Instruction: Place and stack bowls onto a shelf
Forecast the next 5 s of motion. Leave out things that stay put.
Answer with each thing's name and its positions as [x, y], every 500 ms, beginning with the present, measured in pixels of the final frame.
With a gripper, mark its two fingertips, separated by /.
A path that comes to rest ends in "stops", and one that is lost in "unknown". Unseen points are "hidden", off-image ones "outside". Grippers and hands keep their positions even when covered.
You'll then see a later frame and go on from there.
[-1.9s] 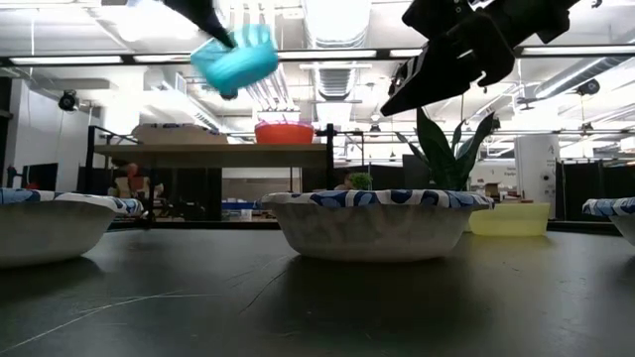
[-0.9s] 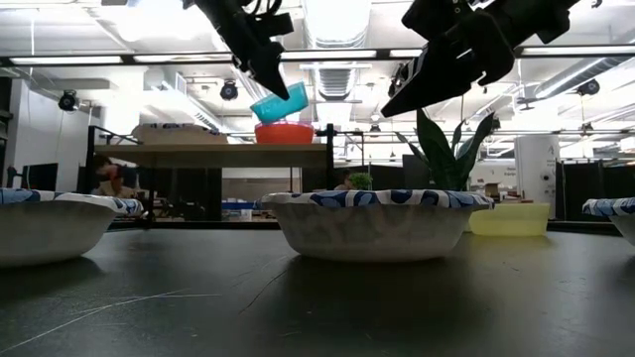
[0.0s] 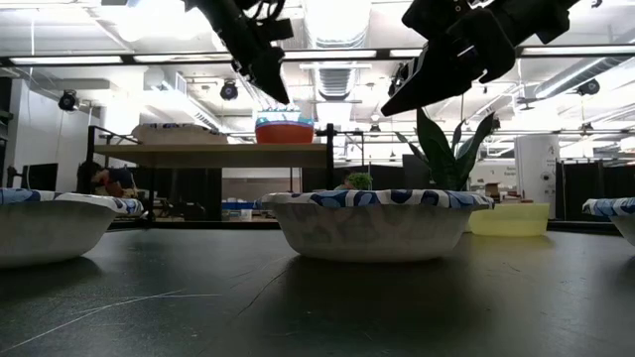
blue-patterned paper bowl: [374, 225] [374, 225] [374, 225] [374, 225] [374, 225] [370, 220] [353, 218] [300, 135] [226, 74] [188, 92] [183, 118]
left gripper: [286, 105]/[290, 101] [278, 60]/[286, 51] [252, 49]/[258, 41] [263, 106]/[272, 98] [274, 163]/[286, 155] [279, 209]/[294, 200] [275, 210]/[288, 201] [250, 127]/[258, 121] [193, 63]/[199, 59] [160, 76]/[164, 73] [156, 89]/[163, 89]
right gripper: [383, 117]/[380, 110] [376, 108]/[373, 99] [382, 116]/[373, 107] [381, 114]/[374, 105] stops

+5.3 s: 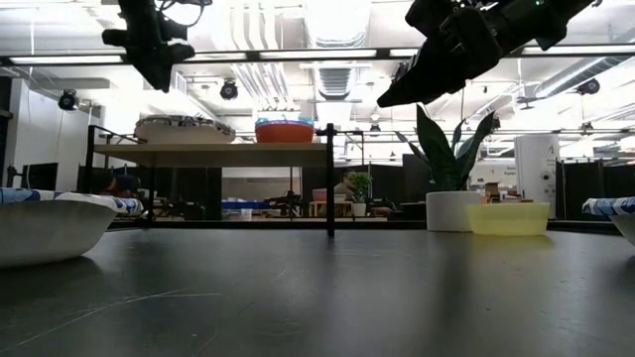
yellow plastic bowl: [507, 219] [507, 219] [507, 219] [507, 219] [507, 219] [507, 219] [486, 212] [464, 205] [361, 98] [300, 79] [291, 99]
left gripper: [157, 90]/[167, 93] [186, 84]/[192, 78] [215, 77]/[217, 62] [236, 75]/[235, 54] [237, 79]/[238, 59] [224, 69]/[229, 51] [219, 69]/[224, 52] [214, 70]/[220, 54] [206, 52]/[209, 36] [198, 45]/[201, 29] [194, 45]/[196, 29]
right gripper: [380, 107]/[376, 100] [386, 115]/[381, 108] [391, 123]/[386, 117] [417, 140]/[409, 137] [475, 174]/[460, 177] [477, 196]/[463, 195] [461, 191]/[451, 190] [444, 185]/[437, 184] [351, 75]/[347, 71] [287, 64]/[284, 60] [274, 82]/[270, 77]

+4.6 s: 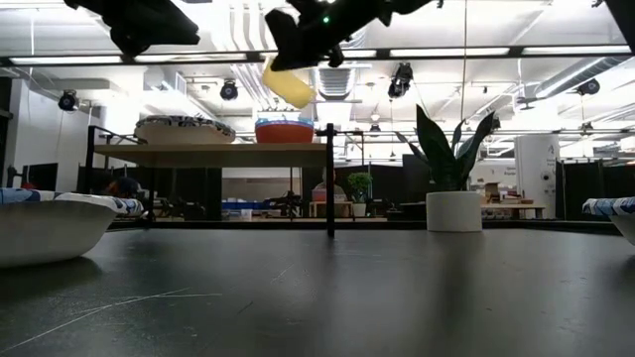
yellow plastic bowl: [289, 83] [292, 104] [284, 121] stops
blue-patterned paper bowl: [22, 227] [22, 227] [22, 227] [22, 227] [22, 227] [22, 227] [22, 227] [26, 212] [38, 175] [49, 138] [172, 44]
left gripper: [196, 45]/[199, 28] [192, 45]/[195, 29] [191, 53]/[193, 36] [187, 75]/[191, 57] [175, 106]/[182, 84] [125, 137]/[141, 120] [40, 163]/[72, 162] [40, 173]/[67, 170] [45, 141]/[64, 139] [51, 109]/[62, 107] [144, 29]/[151, 27]
right gripper: [273, 71]/[270, 67] [275, 85]/[270, 80] [275, 69]/[266, 63] [284, 48]/[275, 40] [316, 54]/[311, 45] [343, 60]/[338, 52] [361, 79]/[356, 72] [366, 87]/[361, 80] [369, 92]/[364, 85] [372, 98]/[367, 91] [372, 99]/[367, 92]

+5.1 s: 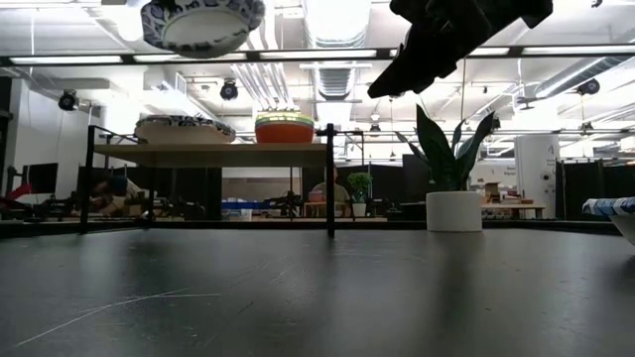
blue-patterned paper bowl: [202, 23] [183, 73] [184, 90] [185, 107] [186, 124] stops
left gripper: [168, 10]/[174, 8] [152, 57]/[157, 55] [162, 63]/[168, 61] [172, 69]/[180, 66] [182, 75]/[192, 72] [197, 79]/[206, 70] [213, 83]/[220, 68] [222, 93]/[228, 77] [228, 104]/[235, 88] [235, 116]/[241, 100] [237, 115]/[244, 100]
right gripper: [372, 99]/[367, 92] [372, 99]/[367, 92] [372, 100]/[367, 93] [373, 100]/[368, 93] [373, 100]/[368, 93] [374, 101]/[369, 94] [374, 102]/[369, 95] [391, 108]/[386, 101] [412, 114]/[407, 109] [434, 121]/[428, 116] [506, 164]/[521, 150]

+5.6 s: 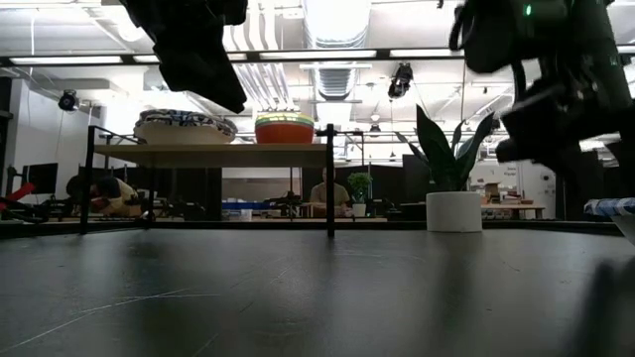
blue-patterned paper bowl: [631, 222] [565, 207] [400, 166] [305, 142] [295, 146] [285, 150] [284, 149] [297, 140] [295, 97] [254, 36] [198, 45]
left gripper: [239, 114]/[247, 99] [252, 104]/[260, 88] [257, 95]/[267, 76] [251, 94]/[262, 71] [252, 96]/[263, 79] [254, 97]/[264, 87] [256, 101]/[264, 95] [257, 107]/[263, 101] [251, 78]/[256, 72] outside [148, 45]/[152, 42]
right gripper: [592, 216]/[633, 190] [542, 200]/[557, 179] [390, 133]/[397, 129] [324, 120]/[327, 122] [317, 123]/[320, 126] [311, 125]/[314, 130] [305, 124]/[308, 129] [302, 116]/[305, 122] [320, 65]/[323, 62] [375, 23]/[375, 15] [399, 18]/[396, 10]

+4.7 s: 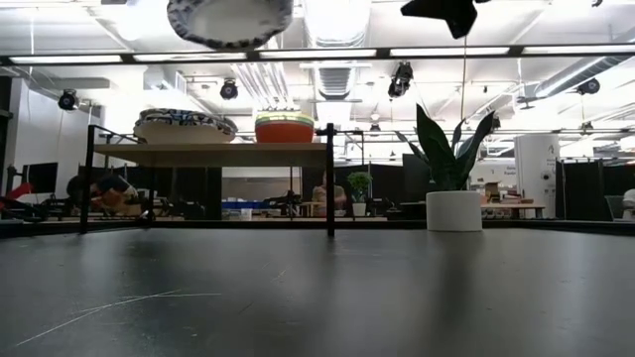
blue-patterned paper bowl: [229, 14] [178, 65] [180, 84] [183, 108] [184, 113] stops
left gripper: outside [148, 45]/[152, 42] [153, 60]/[157, 58] [148, 59]/[160, 58] [136, 79]/[147, 82] [139, 104]/[148, 103] [160, 97]/[168, 95] [173, 69]/[179, 64] [154, 42]/[158, 35] [158, 66]/[162, 59] [162, 90]/[165, 82]
right gripper: [403, 16]/[401, 9] [396, 19]/[393, 11] [393, 23]/[391, 15] [394, 25]/[393, 6] [394, 27]/[394, 6] [394, 28]/[394, 7] [394, 36]/[396, 18] [400, 51]/[404, 34] [414, 56]/[425, 39] [431, 61]/[443, 44] [449, 65]/[460, 49]

